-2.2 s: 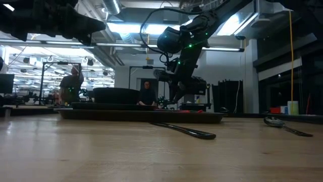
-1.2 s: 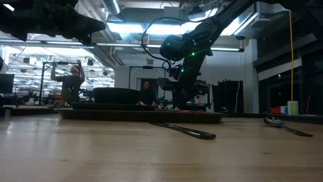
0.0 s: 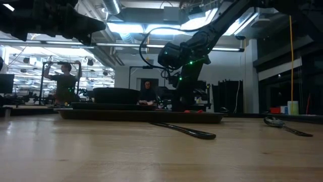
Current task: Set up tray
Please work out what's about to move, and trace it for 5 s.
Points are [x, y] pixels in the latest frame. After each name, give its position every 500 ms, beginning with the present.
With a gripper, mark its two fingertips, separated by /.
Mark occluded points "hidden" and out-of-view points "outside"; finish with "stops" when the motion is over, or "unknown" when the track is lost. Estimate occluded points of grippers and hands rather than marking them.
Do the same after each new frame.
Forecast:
robot's right gripper: [173, 116]/[177, 116] [175, 116]/[180, 116] [176, 115]/[180, 116] [178, 115]/[178, 116] [177, 113]/[178, 113] [179, 110]/[180, 110] [179, 110]/[180, 110] [179, 112]/[180, 113] [178, 112]/[181, 113] [173, 97]/[176, 98] [181, 67]/[181, 67]

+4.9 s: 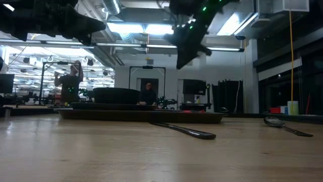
robot's left gripper: [105, 26]/[103, 24] [105, 26]/[103, 24] [106, 25]/[104, 24] [98, 18]/[96, 16] [91, 22]/[89, 20] stops
robot's right gripper: [178, 70]/[178, 70] [190, 66]/[191, 66] [204, 63]/[204, 63] [218, 50]/[218, 50] [258, 65]/[258, 65] [273, 72]/[275, 73] [274, 74]/[277, 74] [278, 89]/[290, 88] [276, 103]/[291, 102] [275, 129]/[290, 129] [274, 131]/[289, 131]

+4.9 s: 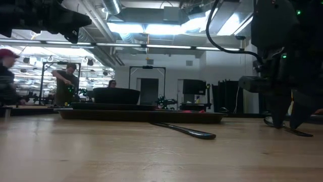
metal spoon: [284, 127] [284, 127] [283, 126] [283, 126] [283, 126] [282, 126] [279, 124] [274, 119] [259, 102] [233, 69] [205, 55]
robot's right gripper: [273, 131]/[288, 132] [275, 131]/[286, 131] [272, 127]/[275, 127] [272, 128]/[274, 128] [272, 130]/[278, 130] [275, 133]/[281, 133] [275, 133]/[277, 133] [266, 123]/[267, 123] [251, 109]/[252, 109] [224, 69]/[225, 69] [190, 46]/[191, 46]

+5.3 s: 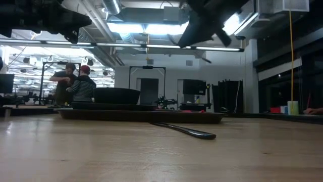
metal spoon: [188, 50] [172, 58] [173, 88] [173, 100] [173, 104] [174, 109] [174, 111] [174, 112] [174, 112] hidden hidden
robot's right gripper: [179, 47]/[180, 47] [164, 54]/[165, 54] [167, 84]/[168, 85] [169, 97]/[170, 98] [169, 108]/[170, 109] [170, 110]/[170, 110] [170, 110]/[170, 111] [170, 110]/[171, 111] [170, 111]/[172, 111] [167, 105]/[169, 105] [160, 75]/[162, 76]

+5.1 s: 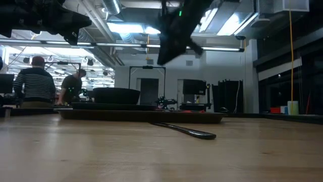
robot's left gripper: [91, 22]/[89, 20] [91, 20]/[89, 18] [91, 32]/[91, 32] [113, 39]/[113, 39] [116, 42]/[116, 42] [117, 42]/[117, 42] [117, 42]/[117, 42] [117, 41]/[117, 41] [117, 40]/[117, 40] [121, 51]/[119, 49] [124, 76]/[114, 75]
robot's right gripper: [158, 67]/[160, 68] [158, 43]/[161, 46] [182, 32]/[182, 32] [204, 77]/[204, 77] [201, 112]/[201, 112] [197, 129]/[197, 129] [206, 135]/[206, 135] [227, 154]/[227, 154] [238, 159]/[238, 158] [234, 156]/[234, 156] [231, 154]/[231, 154]

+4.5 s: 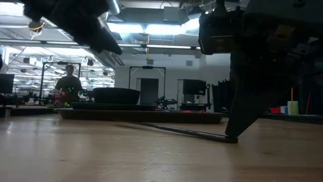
metal table knife: [183, 131] [181, 131] [180, 131] [179, 130] [178, 130] [178, 130] [177, 130] [176, 130] [174, 130] [172, 128] [169, 124]
robot's left gripper: [121, 51]/[119, 49] [124, 76]/[114, 75] [136, 104]/[122, 109] [133, 113]/[119, 117] [133, 113]/[121, 117] [133, 117]/[121, 121] [129, 128]/[116, 133] [123, 130]/[115, 133] [125, 125]/[119, 127] [123, 123]/[117, 125] [117, 122]/[111, 124]
robot's right gripper: [234, 156]/[234, 156] [231, 154]/[231, 154] [230, 154]/[230, 154] [229, 153]/[229, 153] [229, 153]/[229, 153] [228, 153]/[228, 153] [227, 152]/[227, 152] [227, 152]/[227, 152] [227, 152]/[227, 152] [204, 130]/[204, 130] [200, 94]/[200, 94]

